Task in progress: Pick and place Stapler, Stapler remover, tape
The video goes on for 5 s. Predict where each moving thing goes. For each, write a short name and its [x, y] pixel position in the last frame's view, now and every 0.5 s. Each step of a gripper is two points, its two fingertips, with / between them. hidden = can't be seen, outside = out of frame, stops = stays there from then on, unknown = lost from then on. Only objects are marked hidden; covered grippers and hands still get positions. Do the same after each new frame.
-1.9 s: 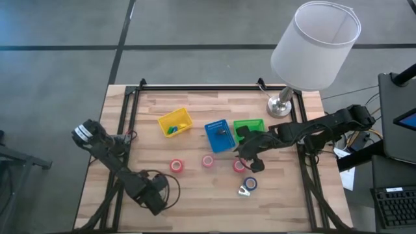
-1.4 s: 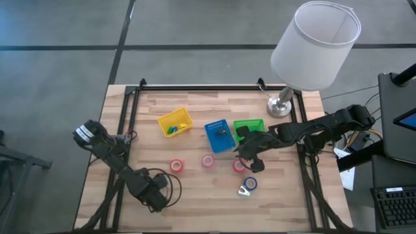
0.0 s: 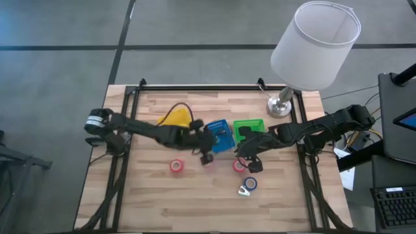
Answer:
mint staple remover: [244, 191] [244, 191] [244, 191] [244, 191] [244, 191] [243, 192] [240, 198] stops
blue tape roll: [250, 183] [250, 183] [250, 183] [250, 183] [250, 183] hidden [231, 188] [227, 191] stops
robot's left gripper: [212, 140]/[214, 143] [217, 135]/[218, 138] [221, 131]/[223, 138] [223, 145]/[224, 153] [215, 139]/[216, 146] [213, 139]/[214, 145] stops
robot's right gripper: [236, 156]/[235, 153] [238, 157]/[238, 154] [239, 157]/[238, 154] [239, 157]/[238, 154] [243, 177]/[242, 174] [251, 195]/[250, 191] [248, 198]/[247, 194] [241, 181]/[241, 176] [241, 199]/[240, 194] [239, 201]/[238, 196] [238, 203]/[236, 197]

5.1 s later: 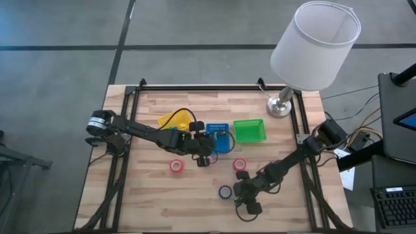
mint staple remover: [238, 200] [238, 200] hidden [215, 143] stops
red tape roll: [239, 164] [239, 164] [239, 164] [239, 164] [239, 164] hidden [239, 164] [239, 164] [240, 164] [237, 162] [236, 144]
robot's left gripper: [210, 138]/[211, 144] [210, 138]/[211, 144] [197, 135]/[199, 141] [187, 136]/[189, 141] [183, 137]/[186, 142] [186, 138]/[188, 143] stops
robot's right gripper: [238, 203]/[236, 197] [237, 200]/[237, 198] [223, 170]/[223, 169] [215, 141]/[215, 140] [217, 144]/[217, 138] [240, 158]/[241, 152] [237, 163]/[239, 157] [236, 162]/[237, 157] [238, 162]/[239, 157] [239, 162]/[239, 161] [235, 134]/[236, 132]

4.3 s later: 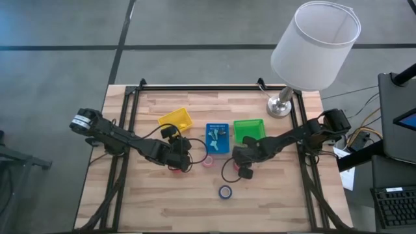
red tape roll: [240, 164] [233, 158] [241, 122] [245, 124] hidden hidden [242, 126] stops
robot's right gripper: [239, 161]/[239, 159] [231, 155]/[231, 153] [242, 119]/[243, 118] [248, 123]/[250, 120] [240, 126]/[243, 121] [228, 154]/[230, 148] [225, 191]/[225, 184] [224, 191]/[223, 185] [223, 189]/[223, 183] [224, 188]/[223, 184] [231, 180]/[231, 178]

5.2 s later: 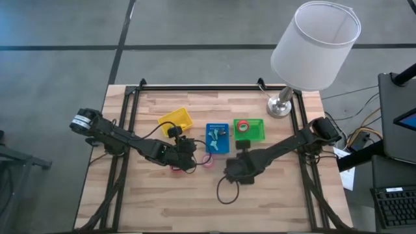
robot's left gripper: [194, 138]/[196, 144] [193, 138]/[196, 144] [193, 138]/[196, 144] [193, 138]/[196, 144] [193, 138]/[196, 144] [194, 141]/[196, 147] [194, 148]/[195, 154] stops
robot's right gripper: [239, 161]/[239, 160] [245, 131]/[245, 130] [244, 132]/[245, 131] [242, 136]/[243, 132] [235, 140]/[236, 135] [219, 160]/[220, 155] [209, 171]/[210, 167] [208, 169]/[208, 165] [207, 164]/[207, 160] [208, 165]/[208, 162] [213, 168]/[213, 166]

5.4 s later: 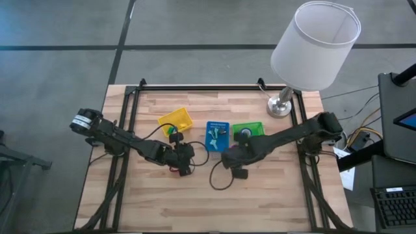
pink tape roll: [235, 150] [255, 129] hidden hidden hidden hidden hidden [255, 131] stops
red tape roll: [176, 166] [176, 166] [176, 166] [176, 166] [176, 166] [176, 166] [176, 166] [176, 166] hidden hidden [200, 146]
robot's left gripper: [192, 149]/[193, 155] [193, 149]/[194, 155] [193, 149]/[194, 155] [193, 149]/[194, 155] [193, 149]/[194, 155] [193, 149]/[194, 155] [193, 149]/[194, 155] [187, 161]/[187, 167] [176, 157]/[177, 163] [180, 161]/[180, 164] [197, 140]/[198, 142]
robot's right gripper: [233, 158]/[233, 156] [250, 135]/[251, 133] [253, 135]/[254, 132] [250, 135]/[252, 130] [250, 134]/[252, 130] [252, 137]/[254, 131] [249, 136]/[253, 130] [229, 149]/[231, 141] [223, 163]/[224, 155] [217, 165]/[219, 157] [204, 160]/[206, 152]

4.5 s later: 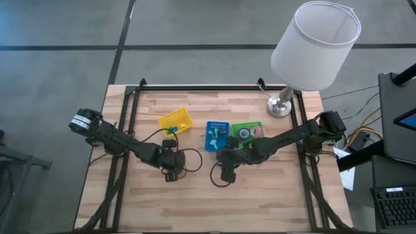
red tape roll: hidden [200, 145] [201, 141] [202, 137] [202, 138] [204, 138] [216, 137] [229, 135] hidden hidden hidden
robot's left gripper: [180, 161]/[180, 163] [198, 140]/[199, 141] [196, 132]/[197, 134] [197, 133]/[199, 135] [198, 133]/[200, 135] [198, 134]/[200, 138] [197, 133]/[201, 138] stops
robot's right gripper: [217, 165]/[218, 157] [203, 158]/[206, 150] [204, 141]/[208, 135] [203, 140]/[207, 133] [204, 140]/[206, 135] [205, 141]/[208, 136] [214, 142]/[217, 138] [244, 141]/[246, 137] [255, 141]/[256, 136] [255, 141]/[257, 134] [247, 140]/[250, 132]

